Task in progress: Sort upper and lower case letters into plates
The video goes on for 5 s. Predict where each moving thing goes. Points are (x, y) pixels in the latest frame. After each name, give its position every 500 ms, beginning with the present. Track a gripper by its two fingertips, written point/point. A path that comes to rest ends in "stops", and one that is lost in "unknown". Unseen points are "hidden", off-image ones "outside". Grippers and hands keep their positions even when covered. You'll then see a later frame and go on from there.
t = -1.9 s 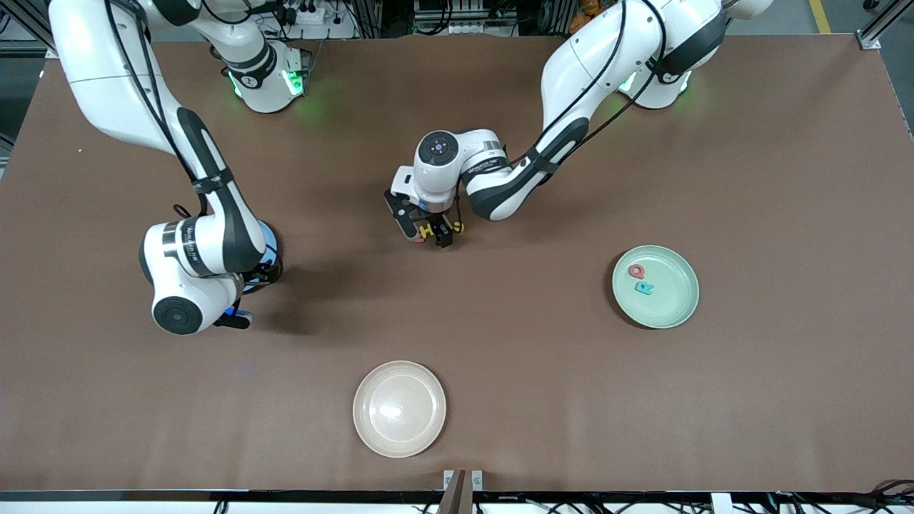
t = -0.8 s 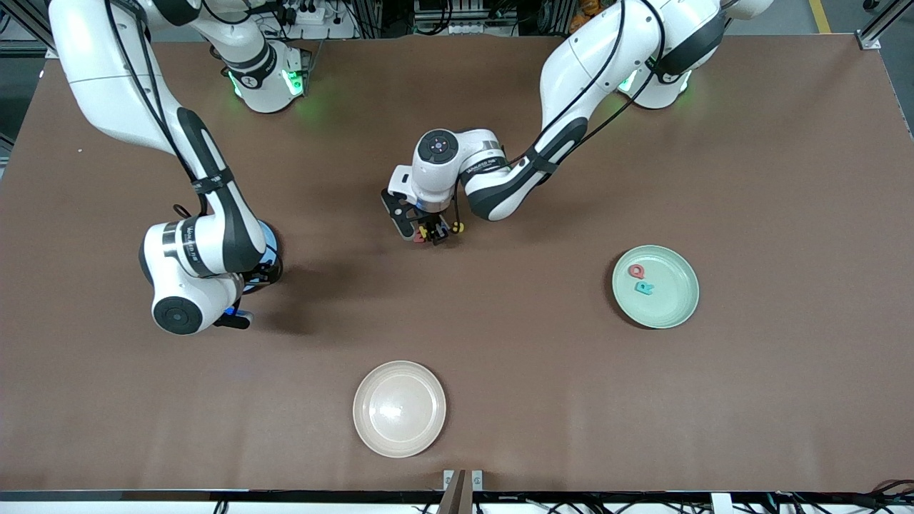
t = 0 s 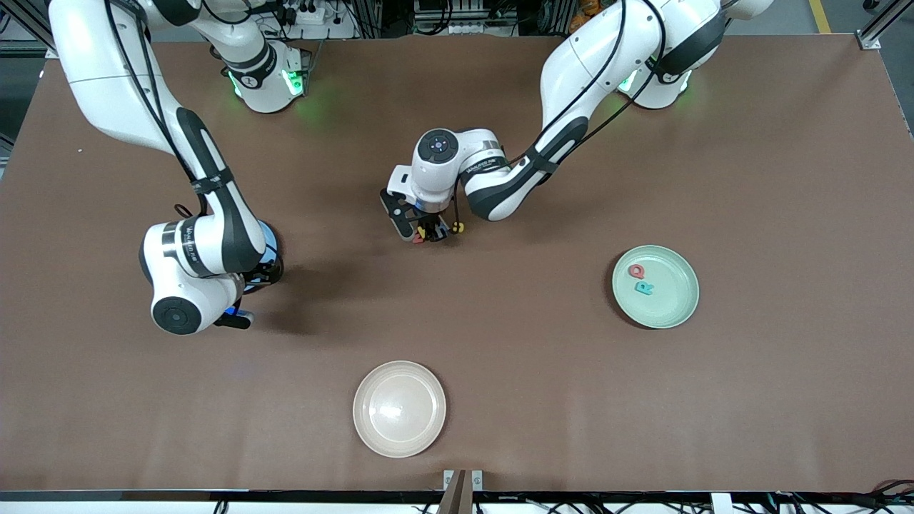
yellow letter H: (424, 230) (439, 243) hidden hidden hidden (669, 302) (668, 300) hidden hidden hidden hidden
robot's left gripper: (420, 226)/(427, 236) (435, 235)/(443, 246) (515, 268)/(528, 278) (622, 302)/(636, 310) (671, 299)/(686, 304) (656, 296)/(687, 301) (652, 288)/(692, 296) (628, 284)/(669, 290) stops
robot's right gripper: (233, 255)/(271, 262) (234, 255)/(271, 262) (242, 255)/(278, 263) (290, 247)/(326, 257) (339, 235)/(374, 250) (400, 219)/(433, 237) (433, 217)/(462, 239) (449, 217)/(468, 245) (455, 216)/(469, 244) (452, 215)/(465, 239) (454, 220)/(463, 235)

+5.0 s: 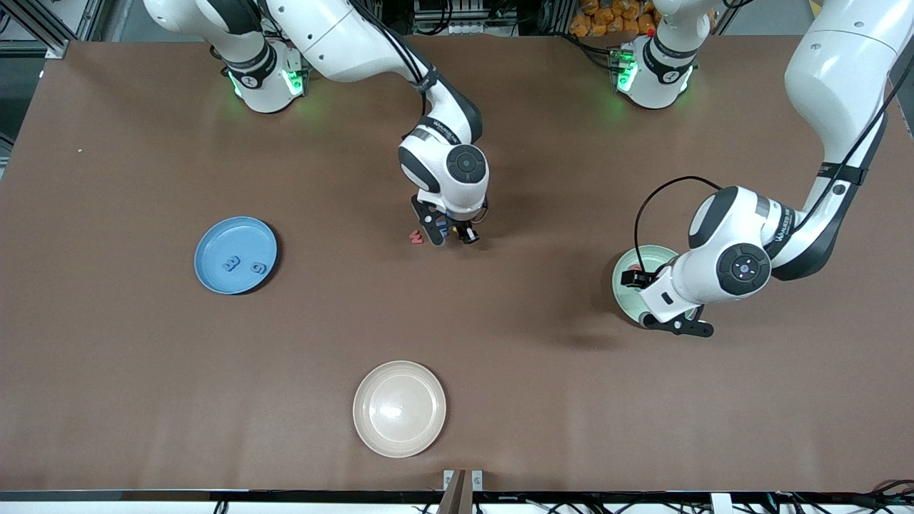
robot's left gripper: (630, 284)/(671, 290) (630, 284)/(671, 290) (629, 284)/(670, 291) (614, 286)/(656, 290) (548, 251)/(590, 259) (458, 190)/(497, 202) (445, 221)/(484, 221) (427, 227)/(463, 222) stops
robot's right gripper: (454, 220)/(463, 235) (456, 223)/(461, 232) (452, 224)/(457, 234) (415, 231)/(421, 241) (307, 241)/(318, 249) (226, 249)/(238, 254) (214, 249)/(230, 254) (209, 248)/(239, 256) (215, 248)/(245, 256) stops

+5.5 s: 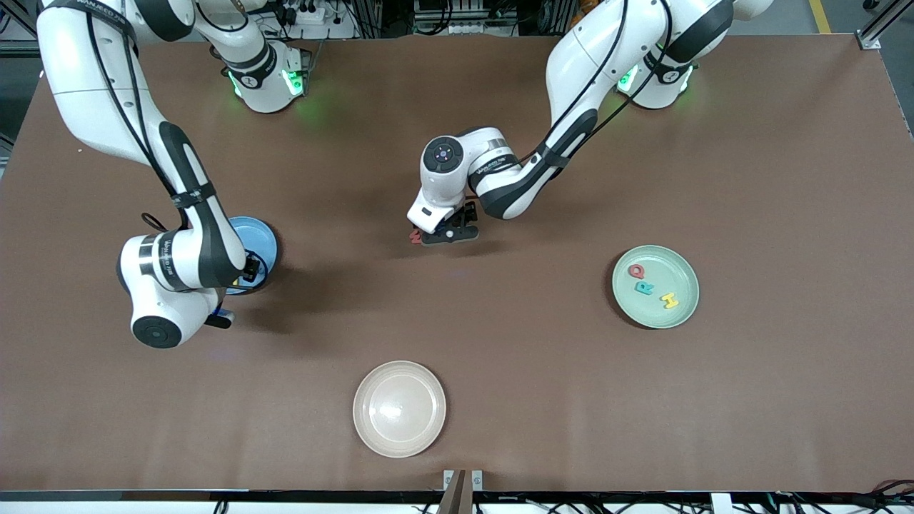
robot's left gripper: (426, 229)/(460, 224) (429, 230)/(461, 225) (433, 230)/(452, 228) (435, 231)/(450, 230) (439, 238)/(453, 237) (482, 270)/(496, 269) (529, 292)/(544, 291) (529, 292)/(544, 291) (529, 292)/(544, 291) (529, 292)/(544, 291) (539, 297)/(554, 296)
robot's right gripper: (221, 246)/(251, 254) (224, 247)/(254, 255) (239, 244)/(272, 252) (259, 243)/(294, 249) (270, 244)/(304, 249) (305, 246)/(340, 247) (361, 248)/(396, 242) (384, 243)/(419, 233) (389, 239)/(424, 230) (395, 236)/(428, 230) (398, 237)/(428, 231)

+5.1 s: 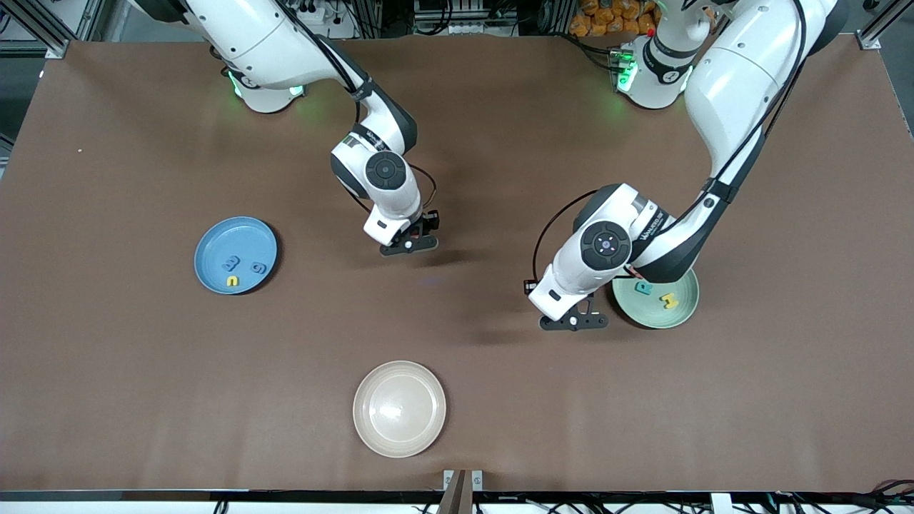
blue letter M: hidden hidden hidden hidden hidden hidden hidden (679, 321) (674, 312) (663, 302) (656, 304)
robot's left gripper: (539, 297)/(554, 296) (544, 297)/(559, 297) (544, 297)/(559, 297) (546, 298)/(561, 299) (545, 298)/(560, 299) (545, 298)/(560, 299) (679, 322)/(695, 325) (670, 316)/(686, 319) (670, 307)/(685, 310) (658, 293)/(677, 296) (652, 294)/(693, 298)
robot's right gripper: (401, 237)/(427, 232) (408, 238)/(419, 236) (399, 243)/(410, 241) (334, 246)/(346, 245) (256, 246)/(268, 246) (244, 245)/(260, 246) (229, 240)/(267, 243) (216, 231)/(258, 231) (178, 203)/(227, 203) (166, 186)/(217, 185) (156, 179)/(209, 177)

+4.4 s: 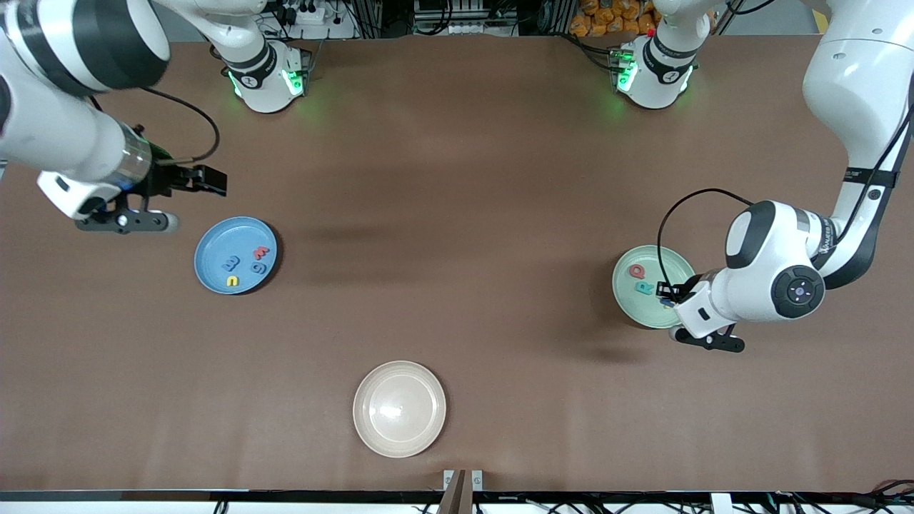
robot's left gripper: (661, 295)/(676, 298) (649, 292)/(689, 295) (674, 299)/(721, 303) (695, 262)/(746, 263) (717, 237)/(774, 236) (764, 226)/(820, 218) (761, 224)/(815, 215) (739, 219)/(795, 214) (739, 216)/(795, 211) stops
robot's right gripper: (174, 191)/(223, 190) (156, 179)/(209, 178) (160, 178)/(213, 176) (125, 171)/(178, 173) (122, 169)/(173, 173) (103, 170)/(156, 174) (90, 169)/(144, 173) (91, 170)/(145, 175) (92, 171)/(147, 176) (91, 176)/(146, 180) (95, 179)/(150, 183)

